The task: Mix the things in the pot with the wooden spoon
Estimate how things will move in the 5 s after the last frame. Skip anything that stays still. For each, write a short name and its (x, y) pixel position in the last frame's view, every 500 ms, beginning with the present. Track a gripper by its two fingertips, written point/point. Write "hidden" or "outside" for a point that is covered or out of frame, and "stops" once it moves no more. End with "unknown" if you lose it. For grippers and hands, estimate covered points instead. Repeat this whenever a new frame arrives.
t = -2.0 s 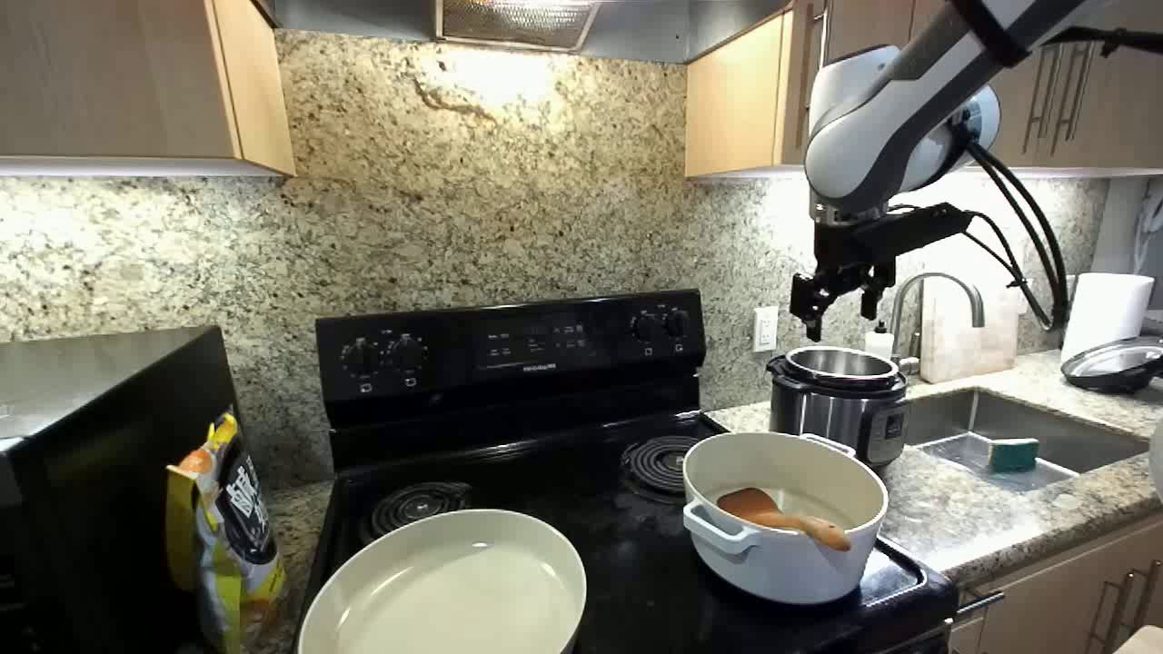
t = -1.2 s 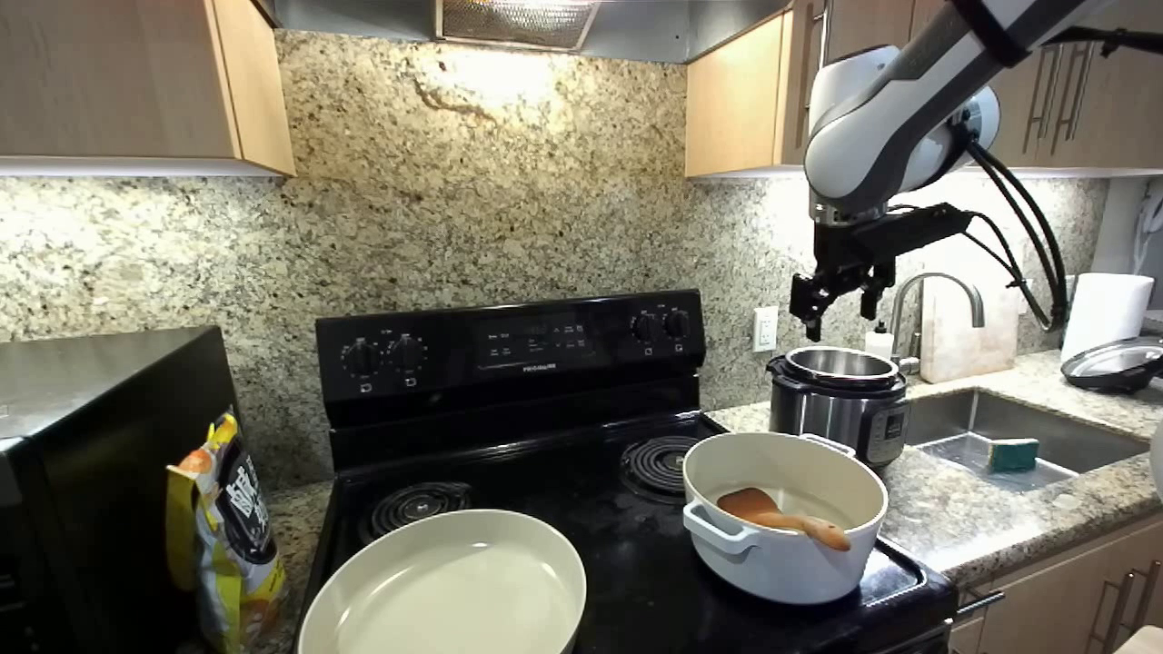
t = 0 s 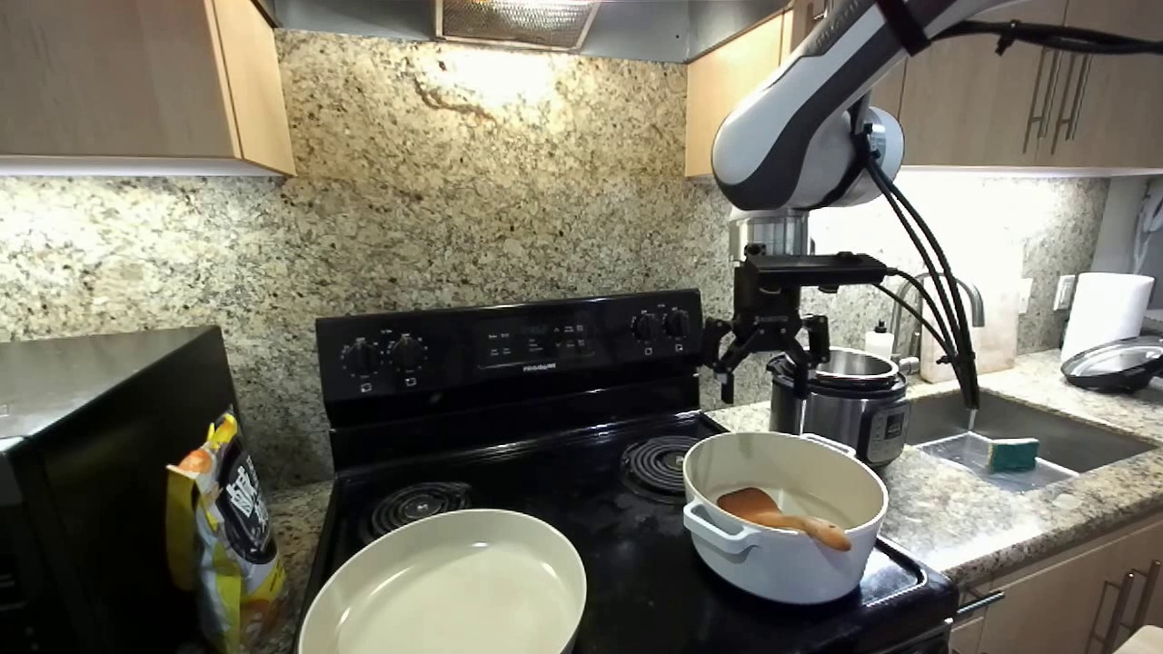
gripper: (798, 399)/(730, 403) (798, 412)/(730, 416) (799, 478)/(726, 477) (818, 521)/(741, 513) (842, 535)/(761, 527) (839, 550)/(776, 544) (828, 555)/(803, 552) (852, 547)/(796, 542) (835, 541)/(803, 538) (830, 540)/(806, 538) (846, 512)/(823, 512)

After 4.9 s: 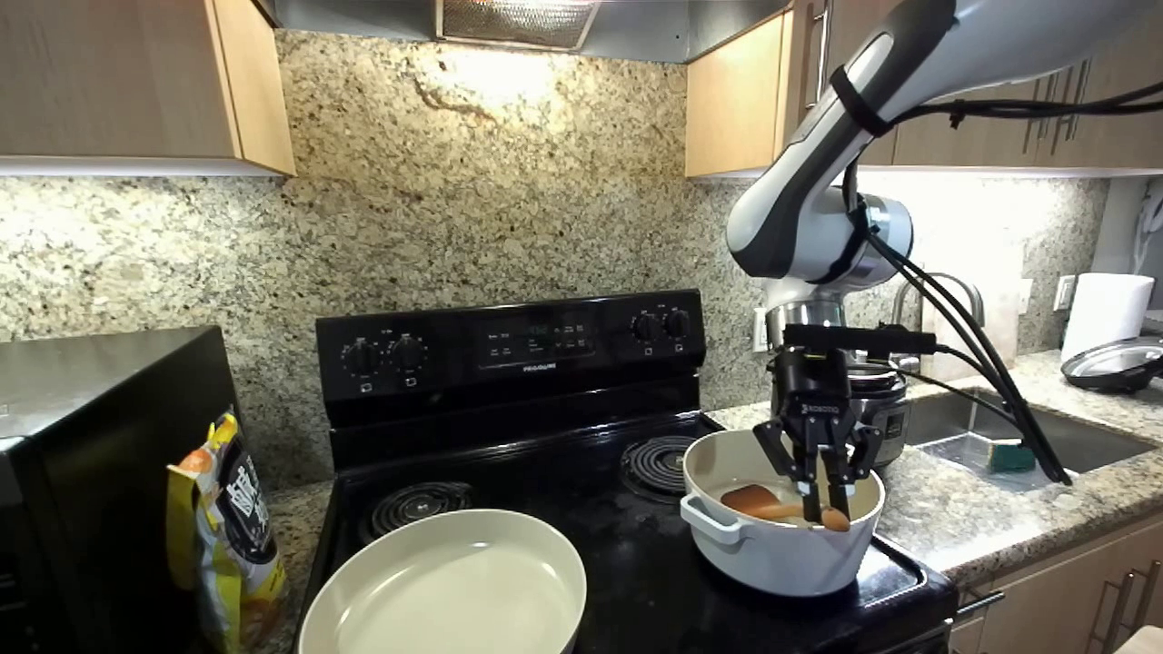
wooden spoon: (783, 511) (801, 484) (789, 469) (799, 470) (809, 472) (800, 469) (790, 464) (802, 463) (811, 462) stops
gripper: (838, 526)/(815, 525) (865, 476)/(844, 477) (858, 449)/(840, 452) (891, 457)/(876, 460) (900, 452)/(885, 455) (860, 446)/(846, 448) (849, 442)/(834, 445) (870, 437)/(853, 439) (879, 433)/(864, 437) (864, 439)/(852, 444) (869, 446)/(856, 450)

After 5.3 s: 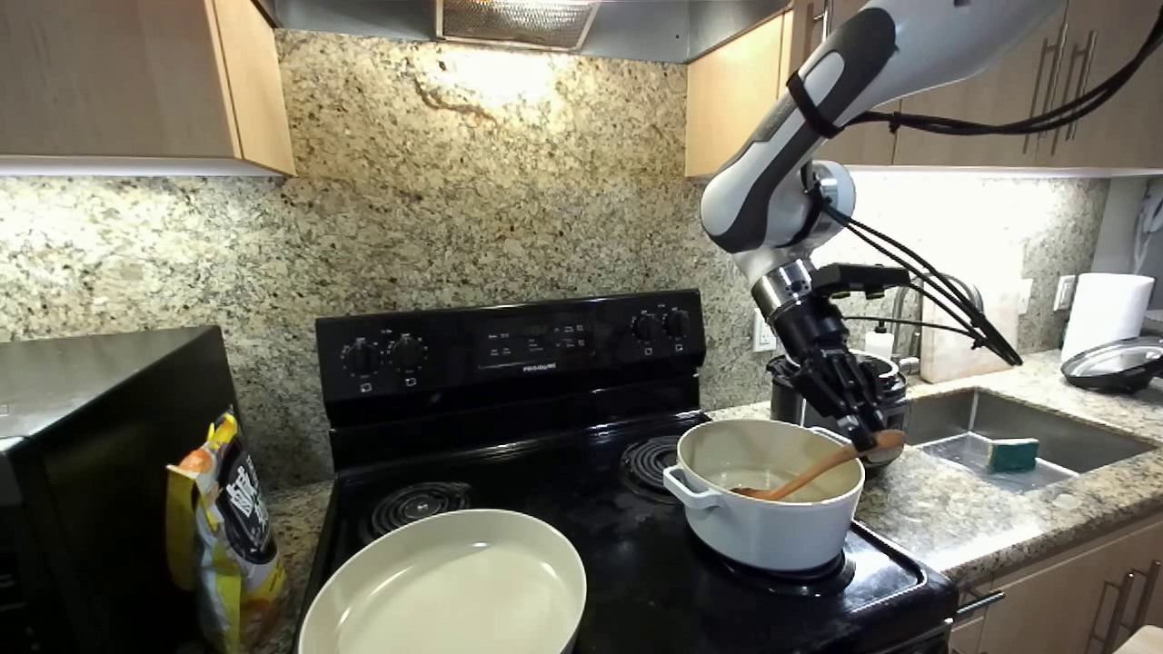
wooden spoon: (814, 470) (836, 474) (812, 472) (793, 466) (805, 466) (803, 468) (789, 466) (799, 463) (817, 461) (819, 458) (810, 456)
gripper: (884, 447)/(870, 450) (908, 451)/(894, 454) (879, 446)/(867, 449) (853, 442)/(841, 446) (885, 443)/(871, 445) (873, 442)/(860, 445) (849, 437)/(838, 442) (866, 434)/(855, 438) (894, 429)/(883, 433) (888, 420)/(878, 425) (876, 420)/(867, 425)

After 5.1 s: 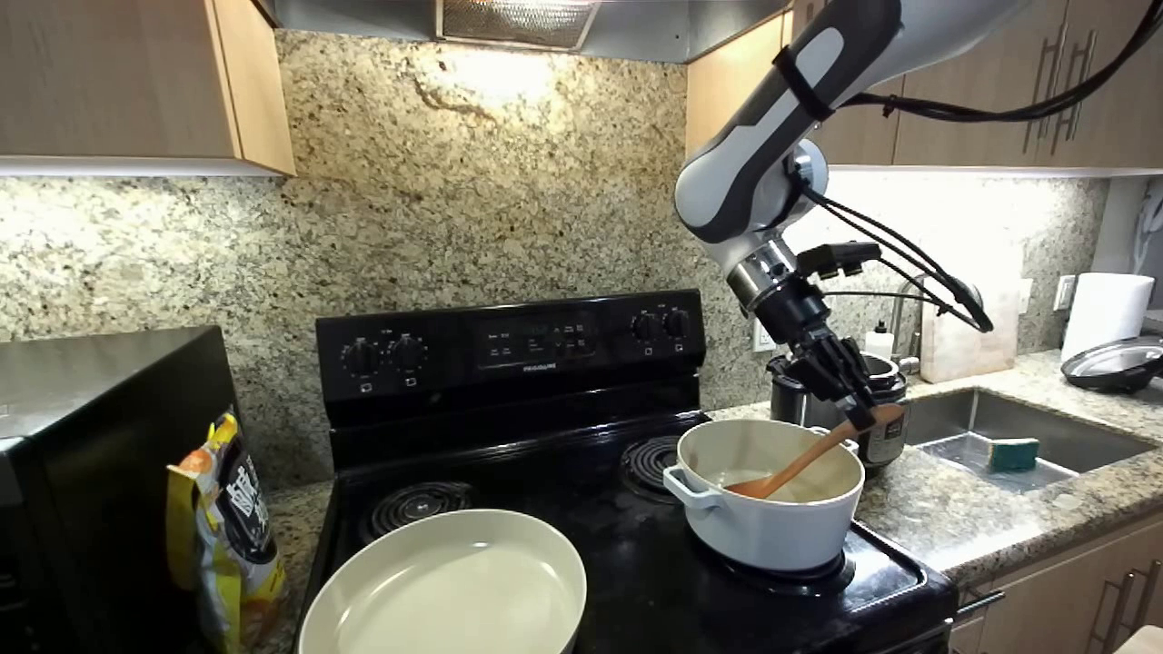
gripper: (877, 421)/(869, 427) (901, 433)/(891, 438) (914, 432)/(903, 437) (892, 421)/(886, 428) (870, 411)/(866, 419) (872, 409)/(867, 416) (896, 413)/(890, 419) (903, 410)/(898, 417) (882, 413)/(879, 419) (868, 415)/(863, 421) (893, 416)/(886, 422)

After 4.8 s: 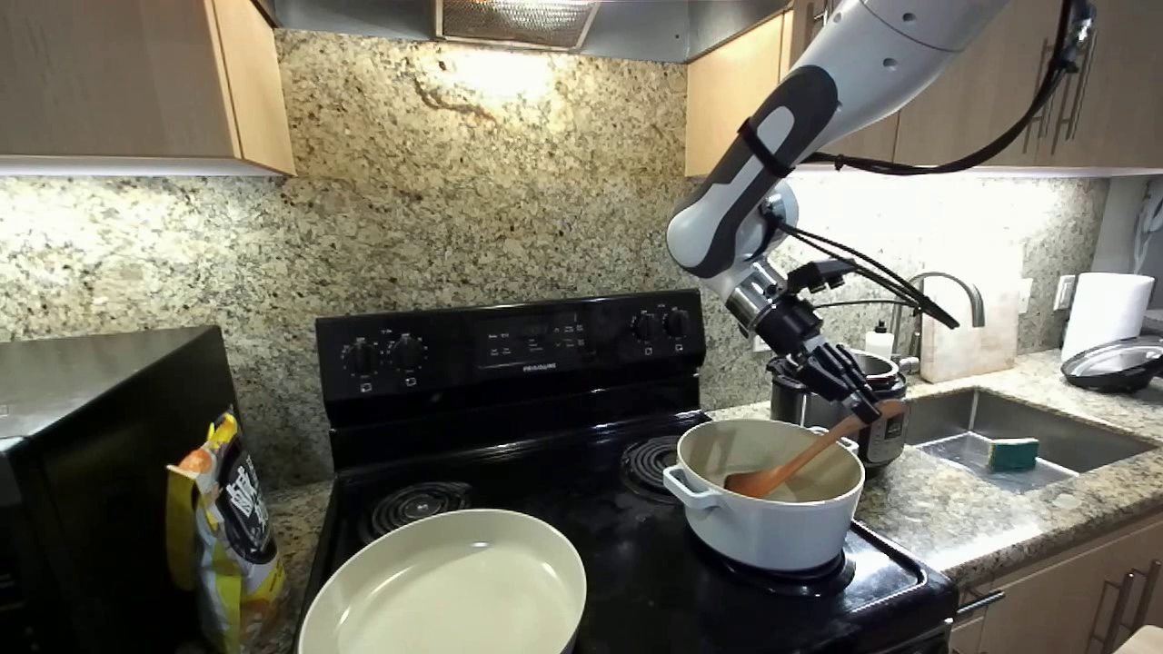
wooden spoon: (809, 452) (828, 459) (830, 462) (816, 460) (802, 459) (816, 458) (838, 457) (821, 454) (816, 453) (828, 455) (844, 457)
gripper: (881, 414)/(875, 420) (905, 423)/(898, 429) (909, 424)/(904, 431) (884, 422)/(880, 429) (867, 428)/(862, 434) (887, 424)/(881, 430) (924, 415)/(919, 422) (900, 409)/(898, 418) (885, 409)/(883, 418) (899, 415)/(895, 423) (925, 415)/(921, 423)

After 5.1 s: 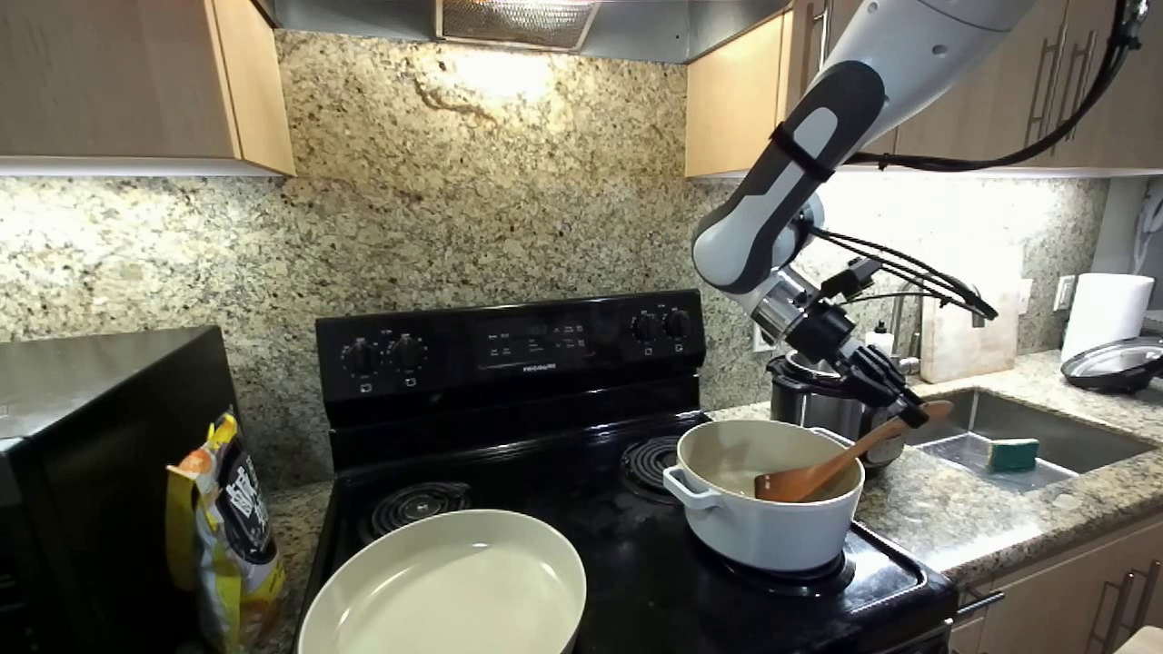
wooden spoon: (847, 458) (811, 461) (821, 460) (835, 457) (839, 455) (817, 452) (802, 449) (826, 454) (813, 455) (800, 451) (812, 454)
gripper: (925, 414)/(922, 422) (889, 417)/(889, 424) (872, 421)/(873, 428) (910, 415)/(910, 422) (915, 404)/(917, 411) (879, 404)/(882, 411) (874, 403)/(874, 411) (906, 405)/(906, 413) (881, 405)/(887, 412) (860, 406)/(866, 414) (895, 407)/(898, 414)

